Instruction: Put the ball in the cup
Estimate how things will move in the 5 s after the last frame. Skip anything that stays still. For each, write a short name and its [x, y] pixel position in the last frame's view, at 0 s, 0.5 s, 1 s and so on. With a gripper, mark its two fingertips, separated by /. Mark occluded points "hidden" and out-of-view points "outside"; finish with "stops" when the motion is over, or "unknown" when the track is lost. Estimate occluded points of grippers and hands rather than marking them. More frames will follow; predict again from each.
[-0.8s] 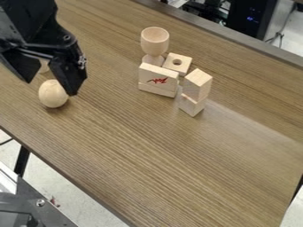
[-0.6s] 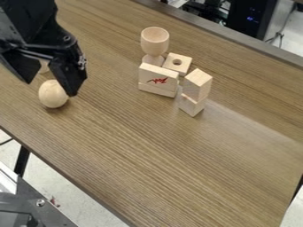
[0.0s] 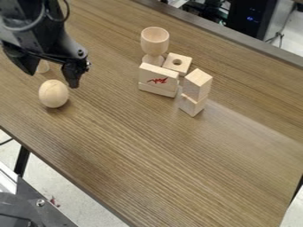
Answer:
wooden ball: [54, 93] [54, 93] [54, 93] [54, 93] [54, 93] [52, 93] [50, 93] [62, 78] [94, 52] [128, 27] [143, 21]
black robot gripper: [32, 75]/[74, 88] [34, 83]/[76, 92] [35, 84]/[75, 93] [35, 85]/[73, 93] [36, 86]/[72, 93] [35, 88]/[69, 95] [34, 91]/[66, 98] [48, 75]/[79, 83] [81, 47]/[111, 59] [114, 20]/[144, 33] [129, 16]/[156, 28]

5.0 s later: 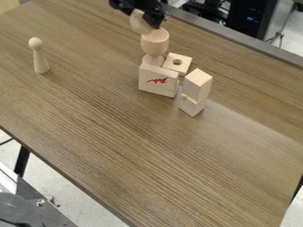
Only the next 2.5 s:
wooden ball: [143, 21] [152, 23] [155, 25] [153, 33] [152, 36] [152, 36]
black robot gripper: [129, 16]/[156, 28] [140, 16]/[166, 29] [143, 18]/[169, 31] [141, 25]/[166, 39] [118, 26]/[146, 41] [91, 25]/[123, 41]

